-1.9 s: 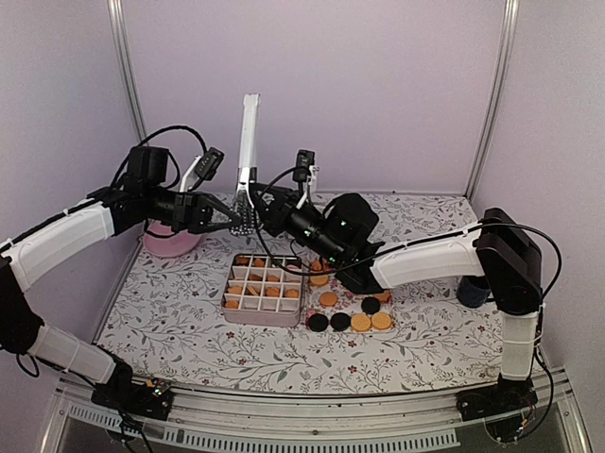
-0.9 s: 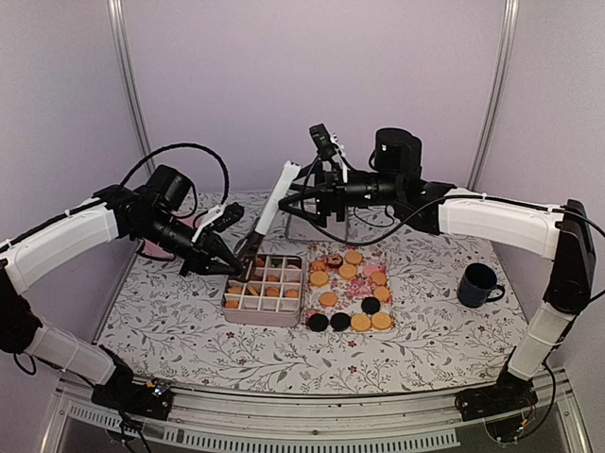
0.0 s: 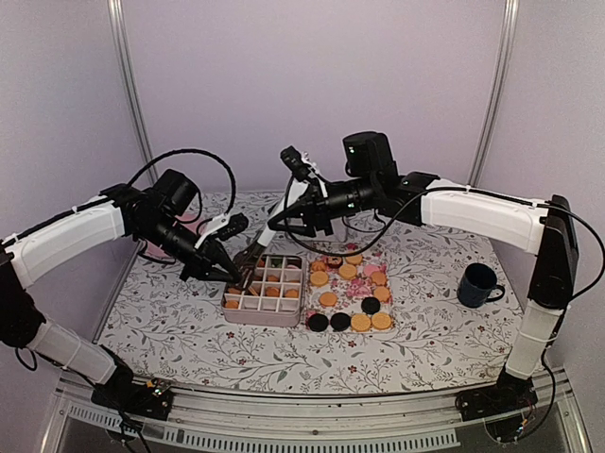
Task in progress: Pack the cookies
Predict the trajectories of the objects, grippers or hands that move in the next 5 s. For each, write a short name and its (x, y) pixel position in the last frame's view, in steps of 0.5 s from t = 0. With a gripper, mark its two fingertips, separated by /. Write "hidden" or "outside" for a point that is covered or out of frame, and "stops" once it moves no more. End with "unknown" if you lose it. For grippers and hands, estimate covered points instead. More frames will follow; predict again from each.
white-handled metal tongs: (268, 233) (293, 236) (318, 240) (335, 249) (339, 254) (342, 260) (344, 266) (345, 262) (345, 259) (351, 253) (359, 249)
round orange cookie: (328, 299) (328, 299) (328, 299) (328, 299) (328, 299) (328, 299) (328, 299) (333, 294) (336, 292) (338, 290) (340, 290)
robot's left gripper: (240, 280)/(240, 280) (242, 258)/(242, 274) (226, 243)/(234, 270) (218, 238)/(227, 264) (203, 236)/(215, 259) stops
robot's right gripper: (269, 227)/(269, 216) (270, 233)/(272, 228) (318, 234)/(323, 227) (334, 244)/(340, 236) (333, 252)/(339, 244) (330, 262)/(338, 253) (326, 269)/(335, 258) (328, 265)/(338, 254) (327, 264)/(336, 253) (333, 258)/(341, 251) (343, 247)/(350, 241)

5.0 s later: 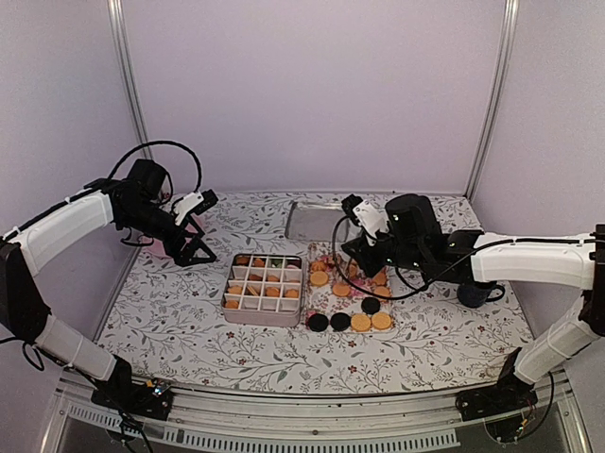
white-handled metal tongs: (360, 248) (359, 258) (359, 260) (359, 259) (298, 236) (274, 252) (264, 265) (283, 251) (328, 235) (380, 236) (385, 242)
round orange cookie: (340, 290) (340, 290) (340, 290) (342, 289) (280, 268) (258, 287) (250, 302) stops
robot's right gripper: (344, 246)/(351, 241) (345, 253)/(358, 244) (345, 252)/(358, 244) (346, 250)/(355, 244) (298, 222)/(307, 214) (255, 254)/(263, 246) (250, 254)/(260, 244) (257, 246)/(266, 237) (352, 201)/(362, 196) (378, 214)/(390, 209) (376, 224)/(387, 219)

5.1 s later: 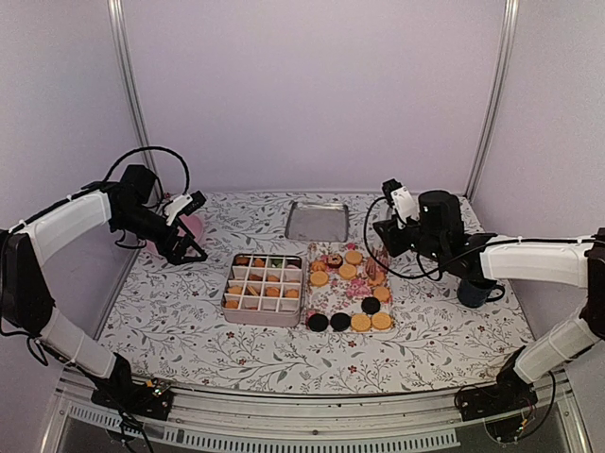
white-handled metal tongs: (385, 243) (382, 240) (363, 217) (323, 226) (289, 248) (270, 262) (305, 229) (340, 207) (360, 220) (381, 233) (379, 238)
round orange cookie: (377, 278) (372, 270) (347, 248) (313, 260) (286, 286) (269, 305) stops
robot's right gripper: (375, 225)/(386, 219) (374, 224)/(382, 221) (365, 205)/(372, 202) (271, 224)/(278, 218) (255, 244)/(261, 238) (255, 251)/(263, 242) (263, 238)/(271, 230) (355, 187)/(364, 182) (370, 206)/(382, 201) (371, 215)/(383, 209) (371, 221)/(381, 217)

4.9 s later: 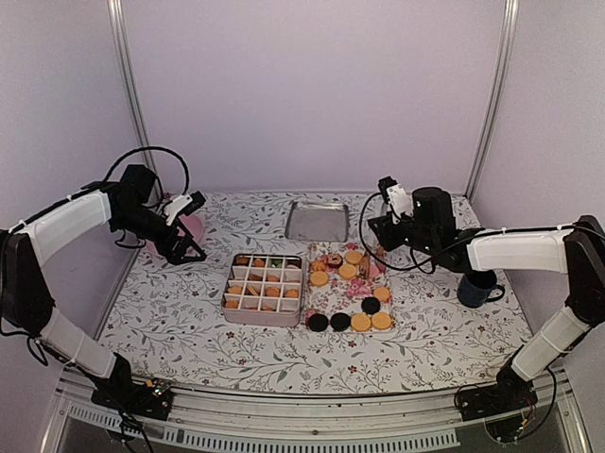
white-handled metal tongs: (379, 239) (382, 233) (302, 243) (287, 261) (286, 262) (285, 262) (285, 262) (283, 259) (281, 255) (279, 251) (274, 246)
round pink cookie: (372, 270) (372, 267) (297, 279) (285, 298) stops
robot's left gripper: (191, 239)/(204, 257) (191, 238)/(204, 257) (191, 237)/(205, 256) (191, 237)/(205, 255) (191, 237)/(205, 255) (191, 237)/(205, 255) (212, 261)/(221, 281) (254, 269)/(255, 293) (273, 268)/(268, 288) (272, 261)/(264, 282) (268, 272)/(262, 287)
robot's right gripper: (370, 222)/(382, 216) (371, 217)/(380, 212) (303, 222)/(312, 215) (279, 243)/(288, 235) (277, 245)/(289, 235) (278, 234)/(287, 226) (279, 232)/(286, 225) (276, 227)/(285, 219) (276, 227)/(286, 219) (272, 212)/(281, 204) (267, 203)/(276, 196)

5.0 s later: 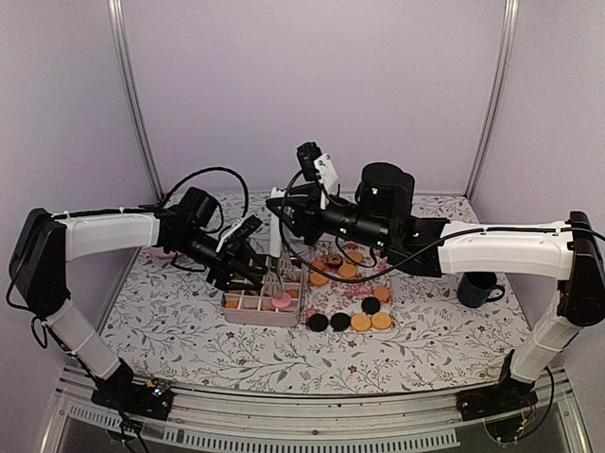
white-handled metal tongs: (274, 246) (272, 238) (274, 232) (275, 234) (275, 236) (278, 254) (265, 260) (255, 270) (252, 277) (253, 280) (255, 282)
robot's left gripper: (268, 272)/(262, 287) (267, 277)/(262, 286) (262, 283)/(262, 283) (260, 284)/(260, 284) (258, 285)/(258, 285) (240, 254)/(240, 276) (218, 251)/(221, 271) (207, 250)/(212, 269) stops
robot's right gripper: (267, 203)/(276, 196) (264, 188)/(272, 181) (263, 199)/(283, 182) (273, 229)/(283, 215) (270, 231)/(276, 222) (273, 253)/(281, 242) (254, 256)/(265, 242) (233, 268)/(246, 253) (234, 270)/(246, 256) (236, 278)/(247, 264) (240, 281)/(252, 267)

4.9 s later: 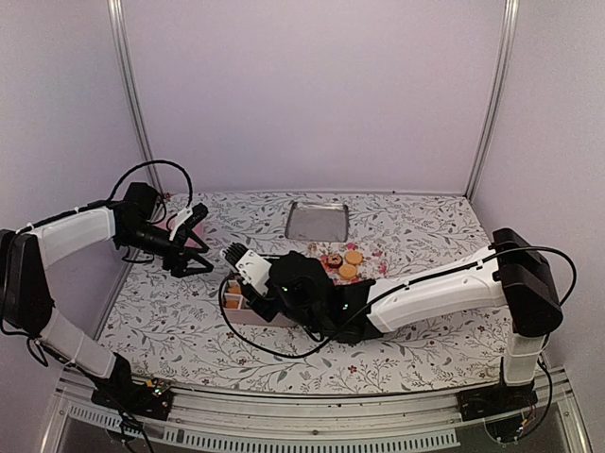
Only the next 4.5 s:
white-handled metal tongs: (255, 282) (257, 277) (264, 270) (272, 265) (275, 266) (276, 266) (278, 265) (307, 234) (354, 238) (373, 258)
robot's right gripper: (240, 281)/(252, 267) (244, 272)/(253, 263) (253, 255)/(261, 248) (262, 250)/(270, 244) (265, 253)/(273, 248) (267, 257)/(275, 252) (265, 261)/(281, 251) (273, 249)/(289, 240) (354, 211)/(368, 212) (374, 239)/(387, 246)

